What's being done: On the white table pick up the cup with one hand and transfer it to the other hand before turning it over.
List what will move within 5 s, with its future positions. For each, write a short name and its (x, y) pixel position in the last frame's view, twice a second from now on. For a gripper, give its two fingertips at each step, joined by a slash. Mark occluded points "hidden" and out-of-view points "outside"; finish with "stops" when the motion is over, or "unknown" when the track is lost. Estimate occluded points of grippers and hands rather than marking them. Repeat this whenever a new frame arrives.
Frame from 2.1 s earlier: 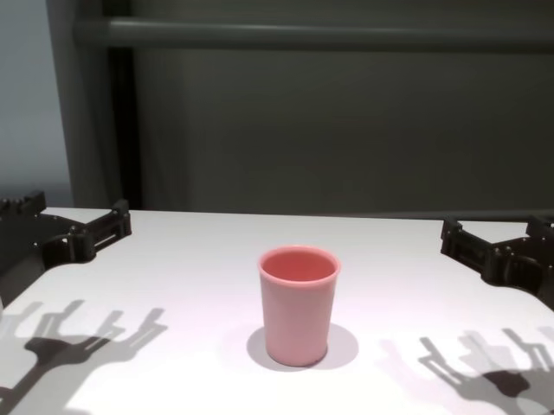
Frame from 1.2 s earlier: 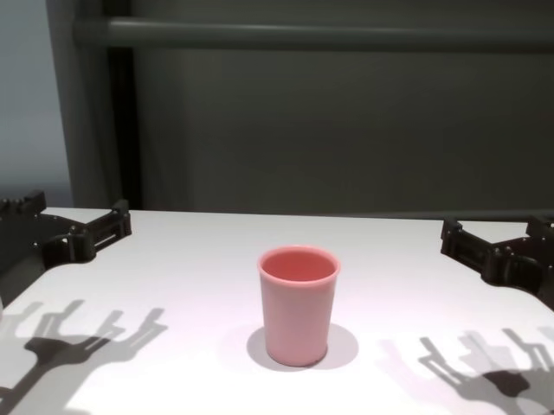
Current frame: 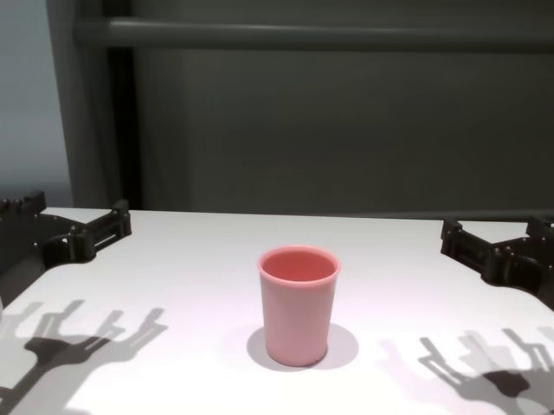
robot's left gripper: (39, 184)/(117, 193) (39, 184)/(117, 193) (39, 184)/(117, 193) (39, 184)/(117, 193) (39, 184)/(117, 193) (36, 183)/(115, 191) (23, 165)/(102, 175) (22, 112)/(98, 134) (34, 41)/(103, 84) outside/(126, 48) outside/(159, 45)

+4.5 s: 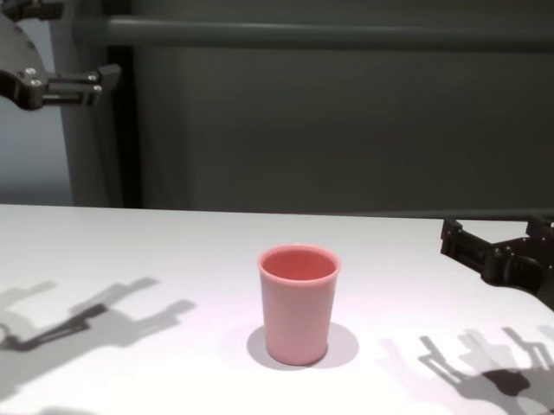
robot's left gripper: outside/(126, 48) outside/(159, 45) outside/(183, 63) outside/(194, 94) (242, 35)/(195, 131) (262, 83)/(203, 169) (286, 135)/(219, 211) (302, 193)/(229, 258) (312, 227)/(239, 287) (317, 244)/(245, 302) (325, 261)/(253, 319)

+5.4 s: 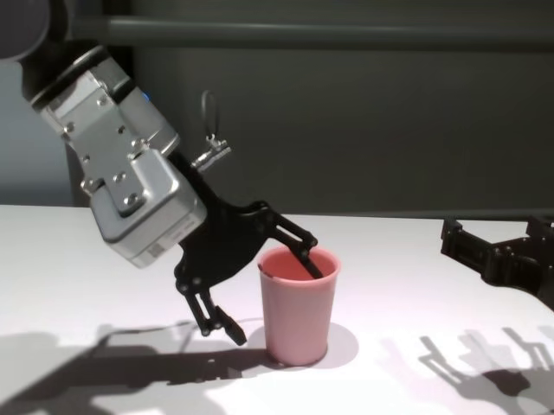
pink cup: (298, 304) (298, 304) (298, 304) (298, 304) (298, 304) (297, 304) (294, 301) (290, 290) (294, 268) (302, 177) (322, 81)
robot's left gripper: (333, 266)/(263, 326) (331, 265)/(262, 324) (319, 275)/(249, 330) (318, 278)/(247, 331) (318, 279)/(249, 329) (311, 286)/(258, 325) (297, 294)/(269, 315) (285, 298)/(276, 305) (289, 276)/(285, 280) (303, 190)/(300, 195) (326, 81)/(325, 86)

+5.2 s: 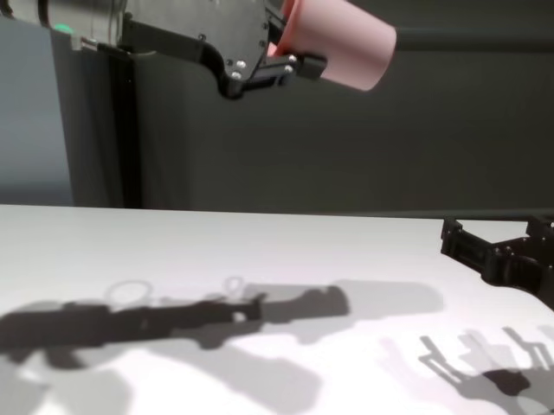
pink cup: (333, 41) (359, 0) (376, 1) (388, 1) (389, 1) (389, 0) (386, 3) (380, 6) stops
robot's left gripper: (339, 40)/(338, 45) outside outside outside outside outside outside outside stops
robot's right gripper: (451, 221)/(531, 219) (451, 221)/(531, 219) (451, 221)/(531, 219) (451, 221)/(531, 219) (451, 221)/(531, 219) (451, 221)/(531, 219) (451, 221)/(531, 219) (451, 221)/(531, 219) (451, 220)/(531, 219) (459, 211)/(538, 210) (478, 173)/outside

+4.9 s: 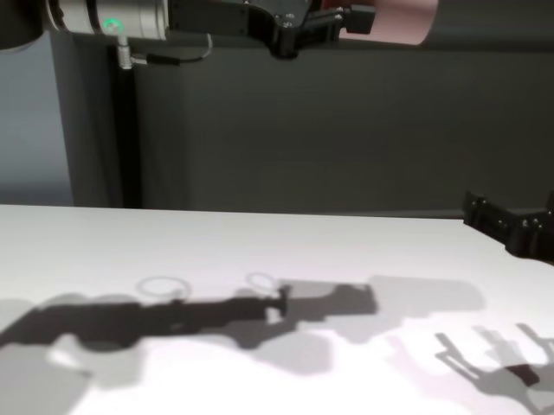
robot's right gripper: (473, 182)/(552, 185) (491, 132)/outside (491, 87)/(551, 117) (484, 56)/(528, 99) (497, 36)/(528, 89) (517, 9)/(536, 75) outside/(535, 57) outside/(531, 50) outside/(527, 58) outside/(513, 80) (511, 12)/(484, 91)

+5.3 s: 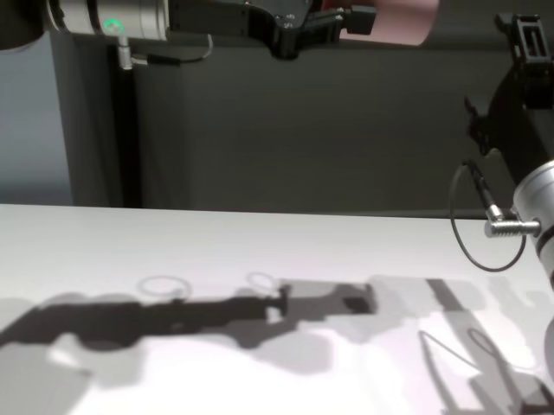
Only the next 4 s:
robot's right gripper: (490, 10)/(460, 88) outside/(426, 75) outside/(411, 58) outside/(407, 47) outside/(401, 38) outside/(390, 32) outside/(383, 28) outside/(382, 26) outside/(384, 21)

